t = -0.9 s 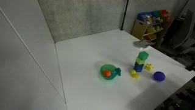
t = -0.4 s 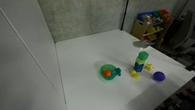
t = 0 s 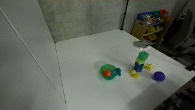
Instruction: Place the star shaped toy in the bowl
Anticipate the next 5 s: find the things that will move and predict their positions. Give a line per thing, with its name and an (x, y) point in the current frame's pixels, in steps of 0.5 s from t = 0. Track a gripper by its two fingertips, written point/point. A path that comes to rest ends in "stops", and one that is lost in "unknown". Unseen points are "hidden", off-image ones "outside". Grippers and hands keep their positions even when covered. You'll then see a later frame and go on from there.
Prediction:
yellow star toy: (149, 67) (149, 67) (149, 67) (149, 67) (149, 67) (149, 67) (149, 67) (149, 67) (149, 67) (150, 67) (150, 63)
gripper: outside (191, 32)/(178, 31) (182, 33)/(169, 33) (175, 43)/(164, 44) (166, 52)/(156, 53) (162, 53)/(153, 54) (162, 58)/(153, 59) (158, 62)/(150, 63) (156, 64)/(150, 65) (154, 65)/(152, 65) (154, 62)/(153, 62)

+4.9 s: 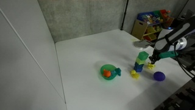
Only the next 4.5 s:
yellow star toy: (151, 66) (149, 56) (145, 46) (139, 43) (130, 51) (120, 61) (112, 64) (110, 67) (109, 68) (109, 68)
gripper: (153, 64)/(152, 64) (153, 56)/(152, 56) (147, 44)/(146, 44) (142, 40)/(141, 40) (132, 50)/(131, 50) (122, 59)/(122, 59) (115, 62)/(113, 63) (117, 59)/(111, 61) (129, 52)/(120, 53) (147, 45)/(136, 46)

